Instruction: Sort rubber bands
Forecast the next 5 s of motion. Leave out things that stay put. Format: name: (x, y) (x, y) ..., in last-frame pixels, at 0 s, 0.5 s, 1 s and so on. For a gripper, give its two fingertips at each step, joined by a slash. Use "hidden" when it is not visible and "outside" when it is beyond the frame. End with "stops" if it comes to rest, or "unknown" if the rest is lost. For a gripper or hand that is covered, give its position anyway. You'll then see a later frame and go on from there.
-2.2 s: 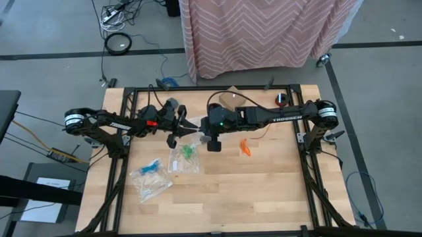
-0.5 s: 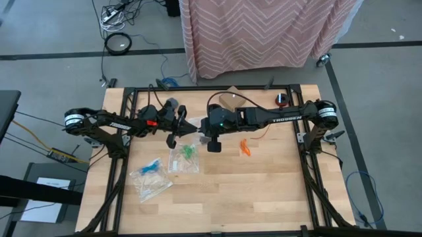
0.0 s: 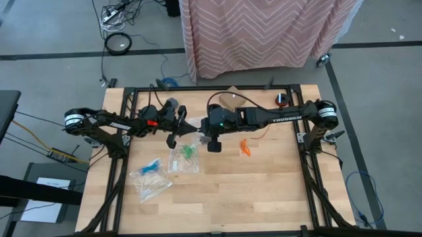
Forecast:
robot's right gripper: (199, 131)/(199, 131) (201, 130)/(201, 130) (207, 130)/(207, 130) (203, 130)/(203, 130) (199, 130)/(199, 130) (199, 130)/(199, 130) (198, 130)/(198, 130) (198, 131)/(198, 131) (199, 130)/(199, 130) (202, 129)/(202, 129) (212, 129)/(212, 129)

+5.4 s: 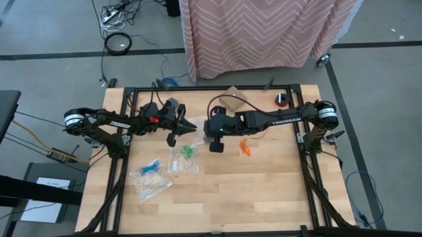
robot's right gripper: (205, 130)/(205, 130) (201, 130)/(201, 130) (198, 131)/(198, 131) (198, 131)/(198, 131) (198, 131)/(198, 131) (197, 131)/(197, 131) (197, 131)/(197, 131) (203, 130)/(203, 130) (202, 128)/(202, 127) (198, 129)/(198, 119) (197, 128)/(197, 121)

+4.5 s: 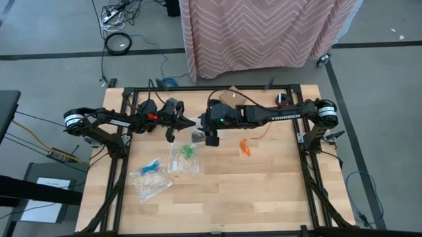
robot's left gripper: (195, 124)/(195, 124) (195, 123)/(195, 123) (196, 124)/(196, 124) (196, 124)/(196, 124) (196, 123)/(196, 123) (195, 121)/(195, 121) (193, 118)/(193, 118) (193, 117)/(193, 117) (193, 116)/(193, 116) stops
robot's right gripper: (198, 129)/(198, 119) (197, 128)/(197, 121) (196, 127)/(197, 120) (197, 126)/(197, 122) (199, 124)/(199, 124) (205, 125)/(205, 125) (212, 124)/(212, 124) (219, 125)/(219, 125) (221, 126)/(222, 126) (223, 126)/(224, 125) (228, 126)/(229, 120)

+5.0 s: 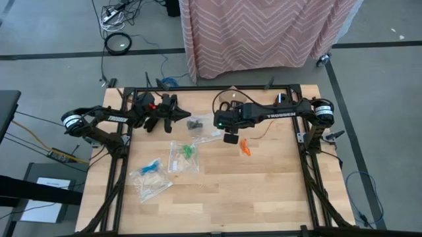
clear plastic bag with gray rubber bands: (204, 128) (202, 128) (198, 128) (195, 128) (193, 131) (189, 133) (185, 133) (185, 130) (185, 126) stops
robot's left gripper: (191, 115)/(191, 115) (180, 124)/(180, 124) (173, 126)/(173, 126) (172, 125)/(172, 126) (172, 124)/(171, 126) (174, 116)/(173, 119) (174, 114)/(173, 117) (174, 111)/(173, 114) (174, 110)/(173, 112) (174, 118)/(174, 122) (175, 113)/(175, 117)
robot's right gripper: (228, 126)/(229, 120) (229, 124)/(230, 118) (218, 128)/(218, 122) (217, 137)/(217, 131) (216, 138)/(215, 129) (216, 142)/(215, 131) (213, 140)/(213, 132) (210, 127)/(210, 127) (214, 113)/(214, 113) (205, 116)/(205, 116) (200, 114)/(200, 114)

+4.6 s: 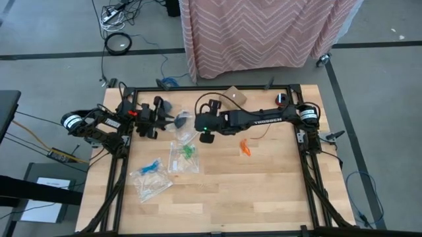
robot's left gripper: (175, 118)/(174, 122) (176, 112)/(176, 116) (176, 110)/(176, 114) (177, 110)/(177, 114) (177, 110)/(177, 114) (178, 115)/(178, 116) (178, 104)/(178, 104) (179, 105)/(179, 105) (180, 107)/(180, 107) stops
robot's right gripper: (203, 117)/(203, 117) (200, 113)/(200, 113) (200, 113)/(200, 113) (199, 113)/(199, 113) (199, 113)/(199, 113) (199, 114)/(199, 114) (199, 119)/(199, 116) (190, 113)/(190, 103) (189, 113)/(190, 104) (189, 111)/(190, 103) (191, 110)/(191, 104)

